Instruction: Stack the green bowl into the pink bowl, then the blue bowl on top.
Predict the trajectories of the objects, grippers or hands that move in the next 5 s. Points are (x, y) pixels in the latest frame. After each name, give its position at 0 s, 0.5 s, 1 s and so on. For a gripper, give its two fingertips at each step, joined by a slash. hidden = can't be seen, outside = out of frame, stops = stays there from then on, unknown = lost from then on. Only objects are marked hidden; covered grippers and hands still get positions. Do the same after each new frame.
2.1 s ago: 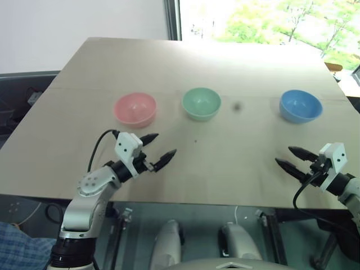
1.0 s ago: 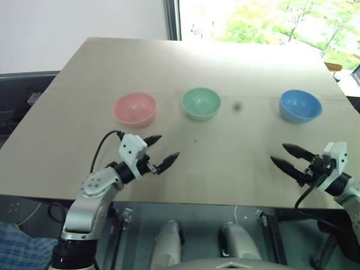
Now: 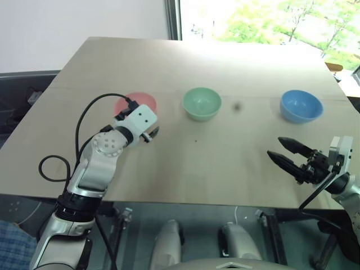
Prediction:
pink bowl: (136, 110) (135, 109) (136, 109) (127, 110) (151, 115) (179, 121) (207, 128) (215, 130) (222, 135) stops
left gripper: (138, 114)/(159, 127) (134, 118)/(152, 133) (135, 118)/(154, 133) (137, 123)/(140, 127) (157, 131)/(159, 134) (181, 140)/(181, 144) (206, 150)/(204, 153) (213, 145)/(208, 157) (219, 141)/(210, 163) (214, 129)/(206, 152) (212, 116)/(204, 137)
right gripper: (278, 138)/(267, 151) (280, 142)/(269, 155) (281, 139)/(271, 155) (282, 138)/(272, 156) (282, 138)/(272, 155) stops

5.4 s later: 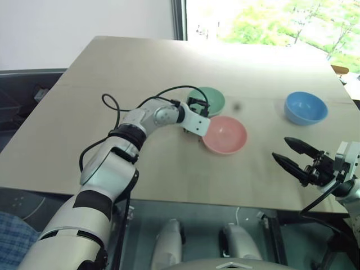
green bowl: (205, 103) (205, 103) (210, 105) (223, 109) (236, 114) (233, 121) (228, 129) (224, 134) stops
blue bowl: (303, 107) (303, 107) (303, 107) (303, 107) (303, 107) (303, 107) (303, 107) (303, 107) (303, 107) (301, 107) (288, 106)
left gripper: (210, 106)/(203, 125) (211, 105)/(204, 125) (212, 115)/(210, 123) (220, 125)/(218, 131) (228, 135)/(226, 139) (217, 128)/(217, 137) (201, 110)/(207, 127) (186, 89)/(198, 114) (184, 92)/(198, 116) (181, 95)/(196, 119) (179, 98)/(194, 121)
right gripper: (284, 138)/(272, 152) (289, 133)/(275, 147) (291, 131)/(276, 145) (290, 131)/(275, 145) (289, 132)/(275, 146) (292, 132)/(277, 145) (296, 131)/(282, 144) (304, 127)/(290, 139) (301, 102)/(290, 118) (294, 111)/(287, 119) (279, 117)/(276, 121)

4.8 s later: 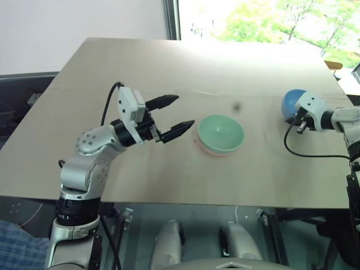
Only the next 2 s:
blue bowl: (300, 106) (267, 115) (231, 128) (227, 130) (227, 130)
left gripper: (179, 96)/(195, 120) (178, 98)/(193, 122) (176, 100)/(190, 124) (172, 110)/(185, 132) (164, 126)/(178, 146)
right gripper: (289, 116)/(285, 120) (261, 119)/(260, 129) (232, 122)/(233, 142) (257, 123)/(252, 146) (296, 152)/(287, 169)

